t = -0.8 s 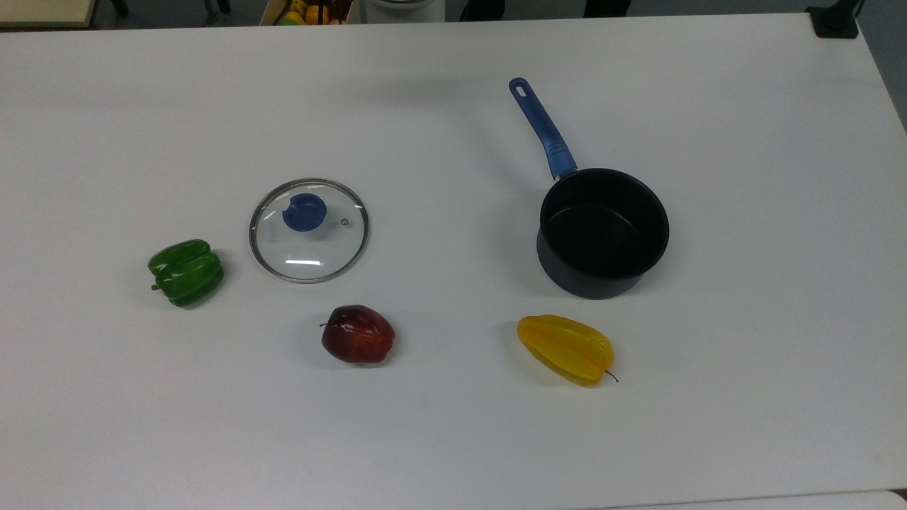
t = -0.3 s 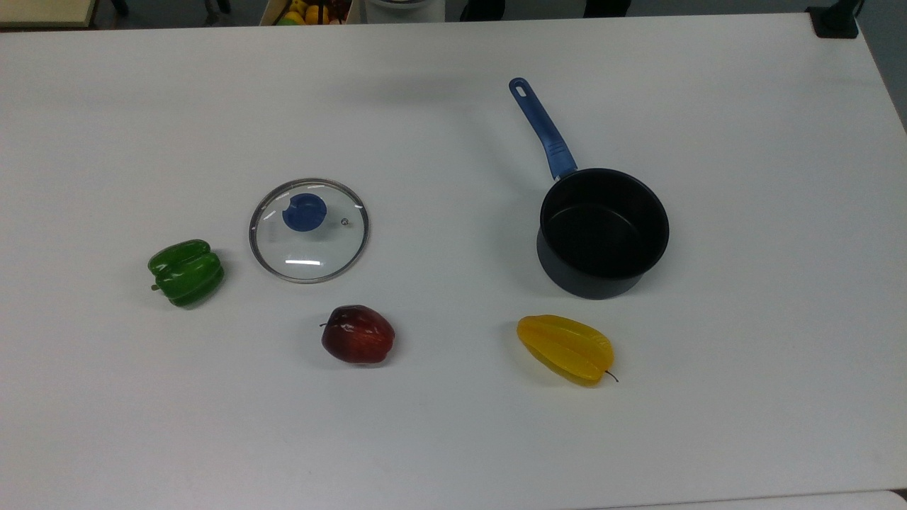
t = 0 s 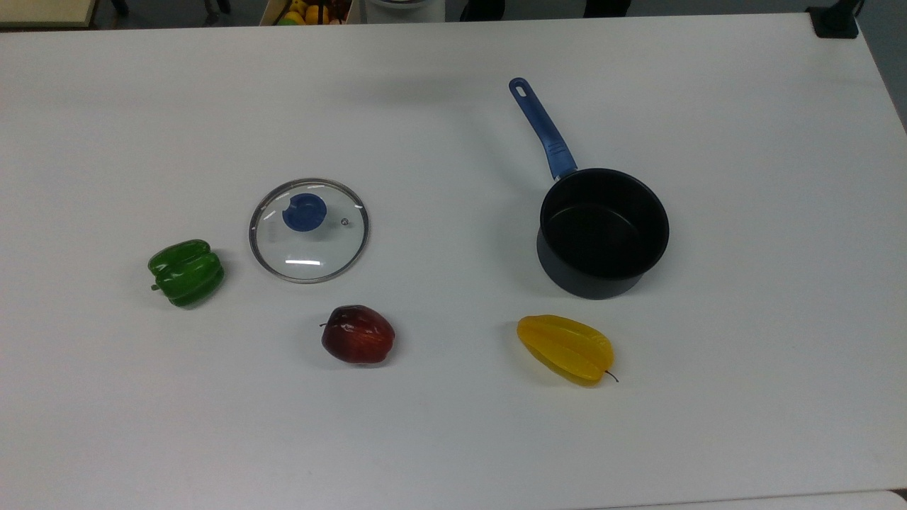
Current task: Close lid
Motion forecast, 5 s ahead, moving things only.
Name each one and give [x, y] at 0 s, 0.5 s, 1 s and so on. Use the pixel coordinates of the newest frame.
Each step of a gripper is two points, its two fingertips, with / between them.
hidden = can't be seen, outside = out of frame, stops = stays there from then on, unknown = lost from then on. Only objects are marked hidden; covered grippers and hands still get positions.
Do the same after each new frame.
glass lid with blue knob: [309, 229] [309, 229] [309, 229] [309, 229] [309, 229] [309, 229] [309, 229] [306, 225] [343, 213] [442, 195] [548, 197]
gripper: outside [263, 47]/[336, 54] [271, 142]/[335, 153] [272, 190]/[332, 204] [276, 195]/[332, 215] [281, 205]/[330, 224] [288, 210]/[324, 225] [286, 210]/[321, 224] [303, 194]/[343, 207] [420, 172]/[467, 178] [531, 180]/[576, 179]

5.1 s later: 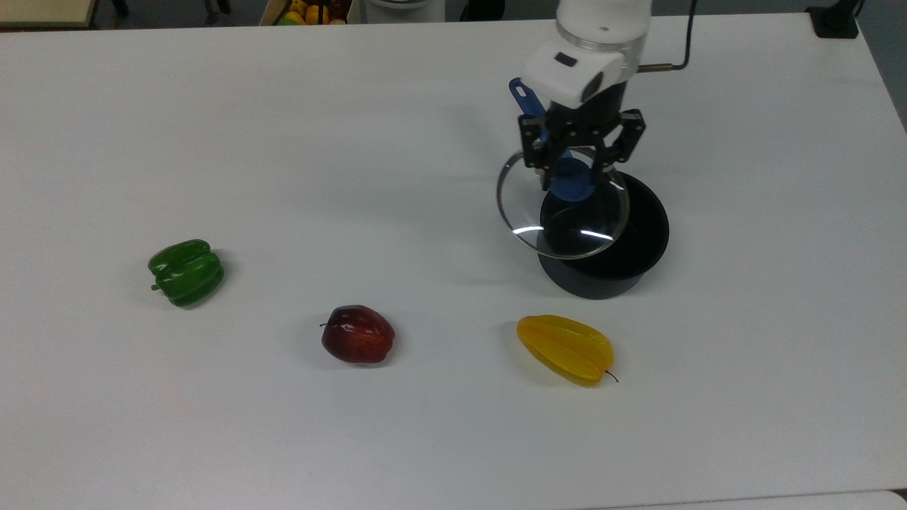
glass lid with blue knob: [563, 200] [599, 217] [609, 221] [615, 220] [614, 220] [616, 225] [615, 225] [614, 225] [609, 225] stops
gripper: [545, 184]/[589, 183] [584, 203]/[627, 199] [600, 206]/[642, 200] [604, 205]/[645, 200] [603, 206]/[644, 200] [604, 211]/[646, 205] [603, 212]/[645, 206] [602, 211]/[644, 206] [599, 211]/[641, 206] [591, 208]/[633, 204] [570, 200]/[637, 197]

